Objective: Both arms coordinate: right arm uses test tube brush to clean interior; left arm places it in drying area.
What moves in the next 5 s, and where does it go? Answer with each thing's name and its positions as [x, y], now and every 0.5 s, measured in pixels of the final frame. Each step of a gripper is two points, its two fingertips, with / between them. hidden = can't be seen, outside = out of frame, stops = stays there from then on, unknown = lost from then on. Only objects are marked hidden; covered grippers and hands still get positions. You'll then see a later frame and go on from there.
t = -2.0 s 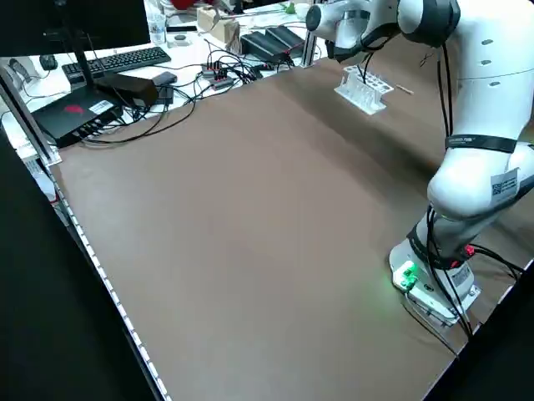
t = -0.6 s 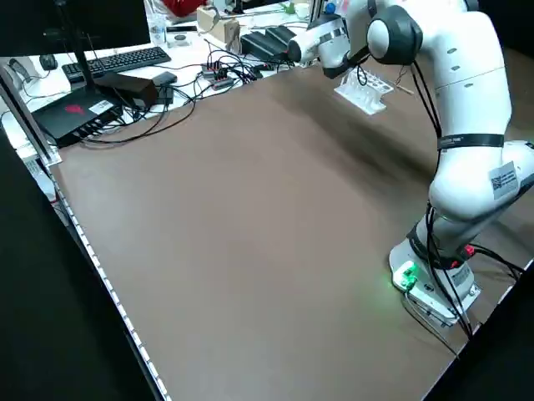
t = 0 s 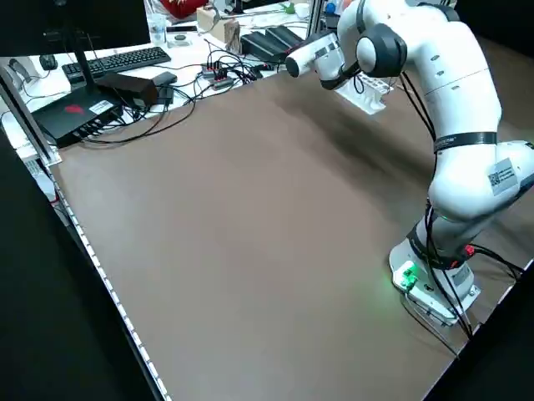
robot gripper: [355, 43]/[365, 48] [354, 48]/[364, 53] [354, 53]/[364, 58] [354, 57]/[364, 62] [353, 58]/[362, 63] [351, 60]/[361, 65] [350, 61]/[359, 66] stops

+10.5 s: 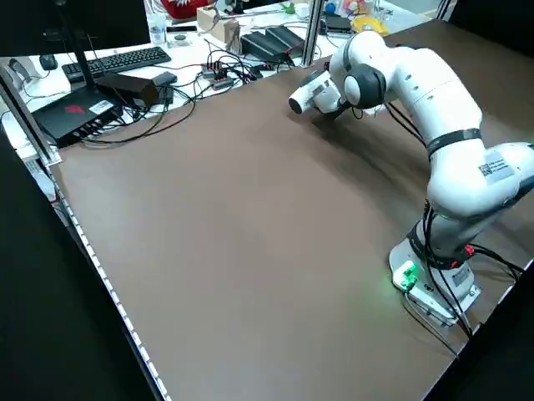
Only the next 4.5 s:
robot gripper: [345, 62]/[354, 67] [345, 63]/[354, 68] [343, 63]/[355, 69] [342, 62]/[356, 70] [340, 59]/[356, 68] [333, 34]/[350, 43] [324, 10]/[341, 18] outside outside outside

